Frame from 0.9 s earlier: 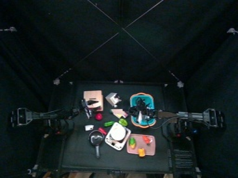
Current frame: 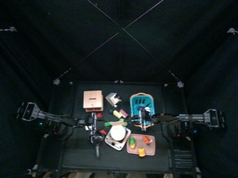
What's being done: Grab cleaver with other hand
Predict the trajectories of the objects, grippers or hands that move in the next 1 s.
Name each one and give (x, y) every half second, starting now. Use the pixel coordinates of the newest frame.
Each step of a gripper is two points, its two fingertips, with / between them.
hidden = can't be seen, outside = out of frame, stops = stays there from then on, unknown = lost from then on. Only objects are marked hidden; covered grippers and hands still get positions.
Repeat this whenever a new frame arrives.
robot's left gripper: (107, 122)/(106, 130) (111, 121)/(112, 129) (112, 123)/(112, 127)

